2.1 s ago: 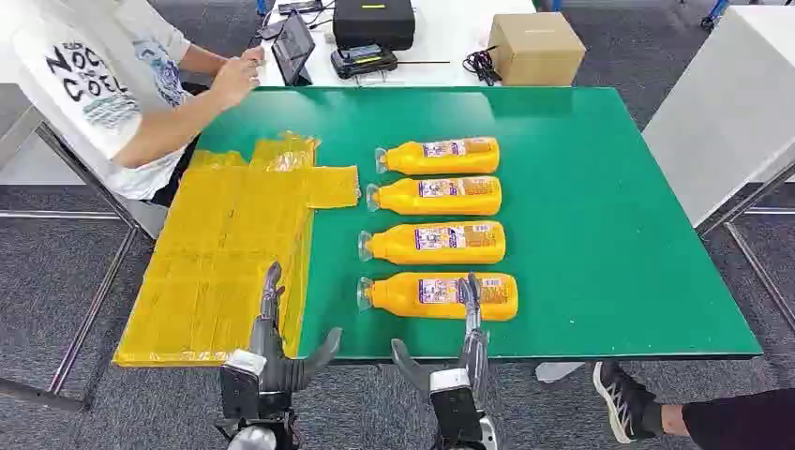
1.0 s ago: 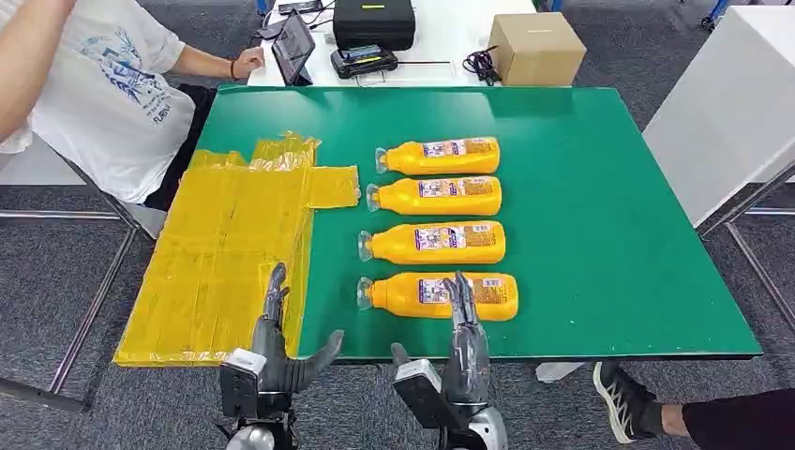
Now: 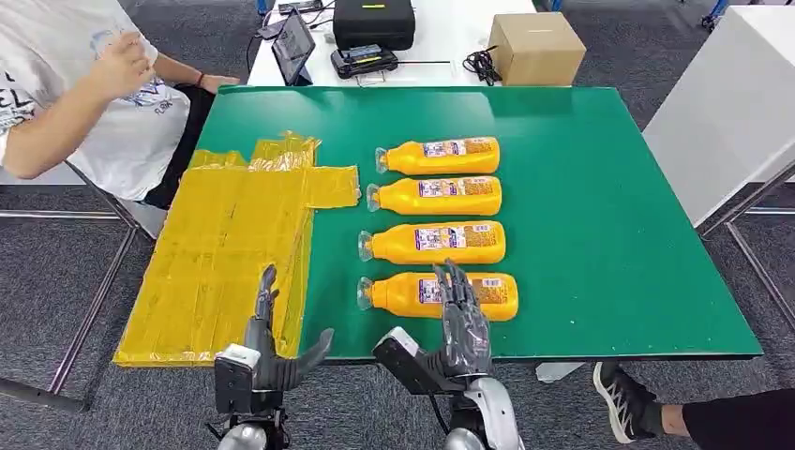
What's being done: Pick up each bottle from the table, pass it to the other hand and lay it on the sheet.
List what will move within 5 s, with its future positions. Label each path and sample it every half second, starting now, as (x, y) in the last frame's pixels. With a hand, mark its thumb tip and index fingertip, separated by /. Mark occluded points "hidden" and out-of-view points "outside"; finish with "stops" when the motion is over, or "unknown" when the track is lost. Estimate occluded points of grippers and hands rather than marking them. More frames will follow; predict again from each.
left robot hand: (329, 329)/(271, 265) (335, 337)/(282, 272) (339, 341)/(287, 277) (341, 341)/(290, 277) (342, 341)/(292, 277) (341, 342)/(292, 278) (340, 341)/(292, 278) (339, 338)/(290, 277) stops
right robot hand: (400, 344)/(436, 265) (406, 344)/(439, 275) (421, 337)/(437, 269) (423, 333)/(435, 265) (426, 330)/(436, 263) (435, 328)/(447, 261) (449, 321)/(458, 251) (458, 318)/(460, 248) (468, 314)/(463, 245) (472, 315)/(464, 249) (474, 318)/(465, 253)
human hand (person's right) on the left: (128, 35)/(142, 41) outside outside outside outside outside (116, 25)/(141, 19) (143, 51)/(164, 52) (171, 77)/(187, 85) (177, 83)/(192, 93) (177, 84)/(193, 93)
human hand (person's left) on the right: (225, 87)/(240, 81) (226, 87)/(241, 82) (226, 87)/(241, 82) (226, 87)/(241, 82) (226, 87)/(241, 82) (226, 87)/(240, 82) (228, 79)/(242, 74) (250, 53)/(264, 45) (273, 26)/(286, 17) stops

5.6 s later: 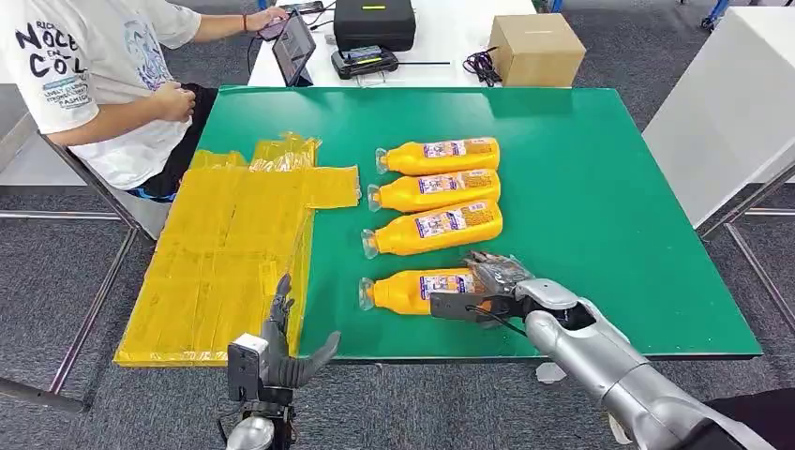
orange juice bottle: (441, 290) (441, 290) (434, 284) (424, 280) (391, 272) (402, 230) (396, 245) (383, 277) (347, 298) (326, 313) (314, 323)
left robot hand: (335, 332)/(287, 275) (336, 332)/(287, 275) (340, 333)/(291, 275) (342, 333)/(293, 277) (343, 336)/(294, 277) (349, 338)/(303, 277) (357, 340)/(317, 274) (365, 341)/(330, 270) (365, 341)/(325, 275) (355, 341)/(324, 273) (347, 342)/(325, 274)
right robot hand: (477, 321)/(466, 259) (477, 321)/(466, 259) (468, 316)/(457, 258) (458, 313)/(448, 259) (422, 315)/(422, 258) (415, 280)/(440, 221) (405, 298)/(434, 237) (393, 331)/(418, 270) (366, 356)/(383, 290) (350, 367)/(360, 301) (340, 373)/(346, 309)
human hand (person's right) on the left: (178, 85)/(194, 94) (178, 85)/(194, 94) (177, 86)/(193, 97) (177, 89)/(193, 100) (177, 91)/(192, 103) (174, 87)/(189, 97) (175, 87)/(190, 97) (176, 88)/(191, 98) (179, 88)/(194, 99) (177, 90)/(192, 101) (211, 96)/(225, 107)
human hand (person's left) on the right: (276, 22)/(289, 14) (273, 20)/(289, 12) (264, 22)/(275, 11) (235, 71)/(249, 65) (218, 91)/(230, 84) (228, 74)/(239, 68) (239, 52)/(250, 44) (249, 30)/(259, 20) (247, 51)/(256, 40) (233, 76)/(245, 68) (223, 90)/(237, 84)

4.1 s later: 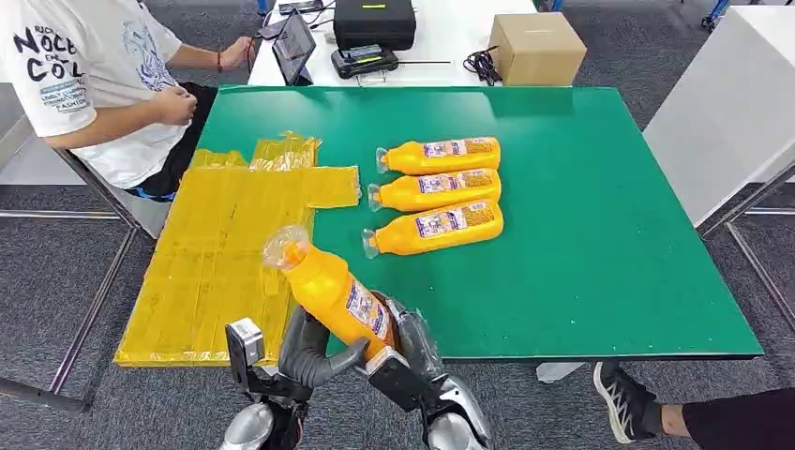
orange juice bottle: (339, 302) (322, 315) (313, 324) (313, 326) (315, 326) (316, 326) (305, 293) (287, 273) (254, 256) (233, 229) (227, 229)
orange juice bottle: (437, 229) (437, 229) (437, 229) (441, 230) (462, 276) (467, 289) stops
orange juice bottle: (437, 190) (437, 190) (437, 190) (437, 190) (437, 190) (437, 190) (444, 204) (454, 233) (456, 240) stops
orange juice bottle: (441, 157) (441, 157) (441, 157) (441, 157) (441, 157) (441, 157) (441, 157) (441, 157) (442, 158) (446, 188) (447, 195)
left robot hand: (365, 341)/(323, 276) (353, 341)/(325, 272) (346, 343)/(325, 275) (348, 344)/(326, 288) (350, 342)/(329, 294) (350, 342)/(329, 293) (341, 299)/(314, 264) (328, 278)/(295, 235) (299, 260)/(258, 217) (245, 255)/(243, 196) (236, 258)/(243, 197)
right robot hand: (360, 360)/(375, 293) (347, 369)/(356, 303) (339, 374)/(346, 310) (338, 375)/(337, 308) (338, 374)/(333, 305) (338, 374)/(333, 305) (331, 376)/(342, 281) (359, 354)/(353, 261) (370, 347)/(355, 257) (377, 336)/(350, 239) (379, 333)/(347, 234)
human hand (person's right) on the left: (180, 88)/(195, 99) (177, 90)/(191, 101) (230, 99)/(242, 109) (338, 179)/(353, 190) (407, 262)/(418, 282) (417, 228)/(429, 238) (409, 196)/(427, 206) (419, 214)/(433, 229) (404, 159)/(421, 160) (400, 176)/(419, 171) (338, 96)/(359, 105)
human hand (person's left) on the right: (246, 57)/(255, 46) (230, 81)/(242, 74) (223, 89)/(237, 84) stops

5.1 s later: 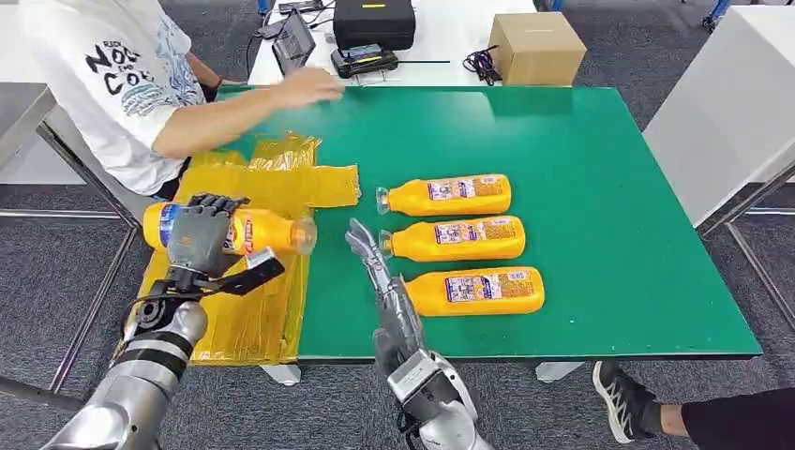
orange juice bottle: (226, 230) (226, 262) (217, 262) (219, 266) (222, 268) (220, 270) (220, 271) (227, 188) (235, 157) (240, 149) (242, 148)
left robot hand: (236, 259)/(244, 199) (238, 281)/(250, 239) (231, 286)/(238, 239) (231, 293)/(245, 231) (253, 289)/(254, 226) (254, 262)/(258, 217) (232, 222)/(190, 174) (209, 199)/(131, 152) (231, 236)/(148, 190) (254, 270)/(173, 221) (262, 276)/(186, 225)
right robot hand: (379, 333)/(347, 234) (366, 342)/(329, 251) (359, 348)/(323, 261) (355, 347)/(319, 266) (345, 352)/(309, 270) (340, 352)/(307, 271) (340, 349)/(305, 277) (329, 356)/(331, 269) (386, 319)/(401, 237) (432, 290)/(453, 220) (446, 295)/(464, 229)
human hand (person's right) on the left: (323, 75)/(344, 87) (154, 48)/(170, 55) (144, 46)/(159, 52) (145, 48)/(160, 55) (149, 53)/(162, 60) (162, 139)/(175, 150) (150, 217)/(146, 250) (177, 167)/(173, 196) (191, 141)/(188, 165) (195, 134)/(193, 155) (196, 134)/(193, 154)
human hand (person's left) on the right: (226, 87)/(242, 83) (224, 88)/(240, 82) (216, 92)/(230, 85) (220, 92)/(236, 86) (222, 93)/(238, 87) (222, 92)/(240, 87) (221, 90)/(238, 84) (221, 90)/(237, 83) (221, 90)/(237, 83) (221, 90)/(237, 83) (228, 66)/(239, 59)

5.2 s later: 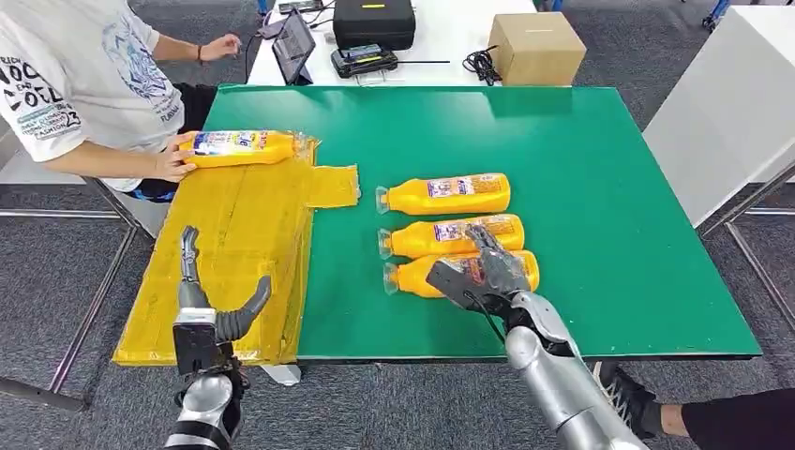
left robot hand: (266, 277)/(191, 227) (270, 278)/(196, 229) (275, 280)/(205, 229) (281, 281)/(214, 230) (288, 284)/(224, 233) (292, 286)/(229, 234) (299, 289)/(237, 236) (309, 292)/(251, 238) (320, 293)/(264, 238) (326, 293)/(271, 238) (328, 293)/(273, 239)
right robot hand: (455, 298)/(467, 231) (460, 300)/(470, 232) (464, 302)/(469, 235) (475, 304)/(475, 236) (507, 303)/(509, 236) (510, 307)/(510, 238) (503, 311)/(497, 243) (502, 306)/(496, 240) (499, 309)/(493, 244) (493, 312)/(485, 249) (488, 309)/(480, 249)
human hand (person's right) on the left: (196, 134)/(194, 154) (194, 135)/(193, 155) (192, 136)/(193, 157) (190, 137)/(193, 160) (189, 140)/(194, 162) (187, 140)/(193, 161) (176, 127)/(187, 137) (163, 106)/(179, 112) (162, 99)/(177, 110) (166, 103)/(179, 114) (167, 106)/(181, 116)
human hand (person's left) on the right: (232, 51)/(241, 44) (251, 40)/(267, 30) (239, 49)/(250, 39) (233, 54)/(242, 43) (249, 39)/(261, 27) (226, 70)/(238, 59) (211, 95)/(222, 85) stops

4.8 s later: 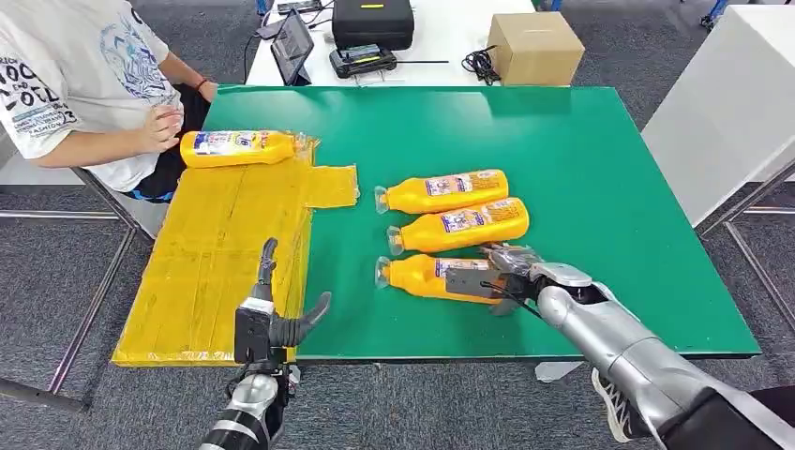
orange juice bottle: (455, 278) (452, 267) (420, 261) (454, 241) (438, 269) (370, 292) (339, 299) (325, 305) (312, 307) (300, 287) (288, 267)
left robot hand: (328, 293)/(273, 239) (328, 293)/(273, 239) (322, 298)/(264, 244) (321, 290)/(266, 236) (350, 305)/(311, 234) (369, 319)/(333, 245) (368, 318)/(339, 240) (355, 320)/(335, 248) (337, 317)/(335, 269) (327, 294)/(315, 248) (317, 271)/(294, 228)
right robot hand: (491, 311)/(482, 249) (484, 306)/(478, 250) (442, 313)/(449, 253) (441, 293)/(488, 238) (426, 318)/(472, 266) (377, 351)/(404, 287) (351, 360)/(373, 290) (340, 361)/(358, 292) (332, 359)/(340, 291) (340, 341)/(363, 267) (349, 322)/(386, 242)
human hand (person's right) on the left: (168, 106)/(181, 116) (166, 106)/(180, 116) (165, 105)/(179, 115) (163, 105)/(177, 113) (163, 107)/(175, 116) (164, 106)/(177, 116) (165, 106)/(178, 116) (164, 108)/(178, 117) (160, 109)/(171, 117) (157, 110)/(168, 118) (153, 111)/(165, 119)

